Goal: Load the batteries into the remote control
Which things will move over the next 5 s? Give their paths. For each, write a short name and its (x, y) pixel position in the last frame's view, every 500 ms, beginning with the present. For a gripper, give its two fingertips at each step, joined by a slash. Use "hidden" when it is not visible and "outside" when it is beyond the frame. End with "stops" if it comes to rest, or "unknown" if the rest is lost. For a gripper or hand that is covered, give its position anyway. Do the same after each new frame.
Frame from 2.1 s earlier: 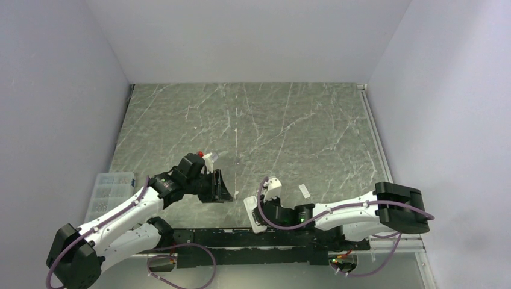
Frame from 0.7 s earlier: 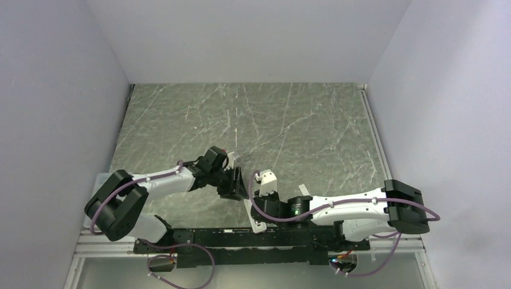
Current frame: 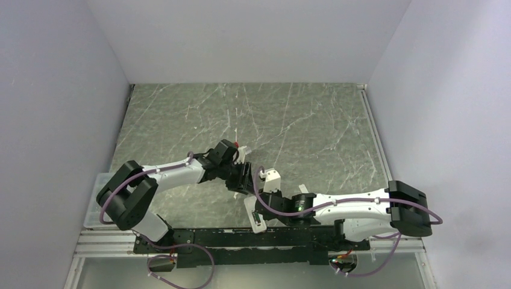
robot's left gripper: (248, 193)/(256, 193) (254, 202)/(256, 202) (253, 202)/(253, 202) stops
robot's right gripper: (261, 206)/(262, 206) (261, 206)/(261, 206) (259, 205)/(259, 205) (254, 204)/(254, 204) (254, 206)/(254, 206) (256, 207)/(256, 207) (255, 209)/(255, 209) (256, 209)/(256, 209) (257, 210)/(257, 210) (258, 214)/(258, 214) (268, 215)/(269, 215)

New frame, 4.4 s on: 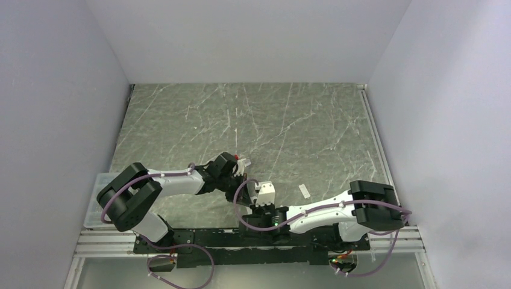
small white battery cover: (304, 191) hidden hidden hidden hidden (304, 191) (304, 191) (301, 192) (291, 191) (277, 197) (264, 205)
robot's left gripper: (252, 205)/(252, 205) (252, 205)/(252, 205) (252, 204)/(252, 204) (247, 195)/(251, 195) (237, 193)/(246, 194) (237, 194)/(246, 195) (237, 193)/(246, 195) (237, 194)/(246, 195) (238, 195)/(247, 197) (247, 191)/(256, 196) (241, 183)/(244, 197)
robot's right gripper: (258, 214)/(258, 214) (266, 216)/(266, 216) (278, 199)/(281, 199) (292, 188)/(307, 189) (302, 190)/(313, 195) (309, 196)/(314, 200) (309, 194)/(313, 197) (310, 195)/(310, 195) (301, 193)/(301, 193) (277, 186)/(277, 186) (266, 203)/(266, 203)

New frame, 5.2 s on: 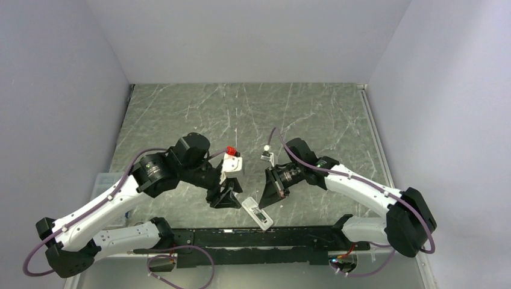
small white battery cover: (258, 205) (245, 203) hidden hidden (245, 203) (249, 202) (250, 201) (248, 197) stops
robot's left gripper: (242, 192)/(241, 205) (244, 199)/(241, 211) (244, 203)/(242, 210) (244, 206)/(244, 206) (243, 204)/(243, 204) (246, 199)/(246, 199) (247, 191)/(247, 191) (242, 187)/(242, 187) stops
robot's right gripper: (259, 206)/(259, 206) (246, 202)/(246, 202) (243, 201)/(243, 201) (243, 202)/(243, 202) (247, 205)/(248, 206) (262, 202)/(264, 199) (259, 209)/(264, 199) (250, 207)/(256, 194) (246, 202)/(252, 190) stops

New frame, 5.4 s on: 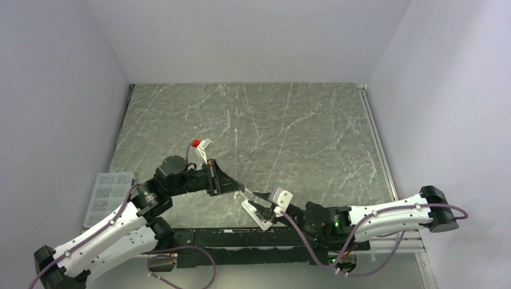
small white battery cover: (249, 195) (252, 196) (260, 204) (264, 212) (261, 214) hidden hidden hidden hidden hidden hidden
robot's left gripper: (244, 185)/(244, 185) (237, 186)/(241, 185) (221, 178)/(233, 178) (222, 189)/(234, 189) (230, 200)/(240, 199) stops
robot's right gripper: (248, 200)/(252, 194) (253, 201)/(256, 195) (262, 207)/(266, 202) (274, 218)/(278, 214) (269, 221)/(273, 217) (262, 219)/(265, 215) stops

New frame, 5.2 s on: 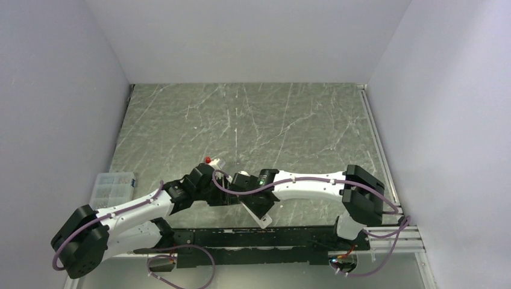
robot's right gripper: (260, 215)/(264, 211) (260, 215)/(264, 211) (260, 215)/(264, 211) (259, 214)/(263, 211) (257, 214)/(263, 209) (256, 212)/(262, 207) (267, 217)/(269, 215) (262, 218)/(264, 217) (263, 218)/(267, 215) (259, 213)/(264, 210) (249, 208)/(258, 198)

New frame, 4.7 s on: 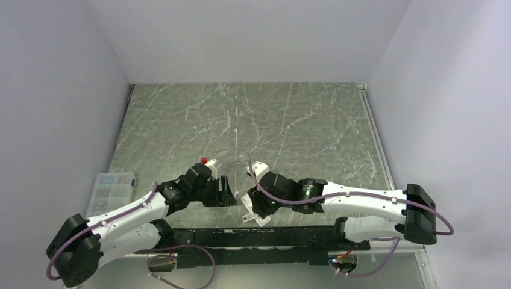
robot's left gripper: (224, 203)/(236, 202) (217, 204)/(231, 203) (210, 207)/(224, 204) (209, 207)/(224, 205) (209, 208)/(224, 205) (209, 208)/(224, 205) (209, 208)/(223, 205) (209, 207)/(223, 204) (210, 208)/(225, 206) (226, 207)/(237, 207) (240, 207)/(244, 206)
robot's right gripper: (254, 210)/(262, 202) (246, 215)/(251, 202) (254, 222)/(251, 208) (254, 223)/(249, 210) (250, 220)/(246, 211) (251, 222)/(246, 212) (249, 223)/(243, 213) (248, 222)/(243, 214) (247, 217)/(246, 214) (244, 215)/(244, 211) (244, 213)/(245, 209)

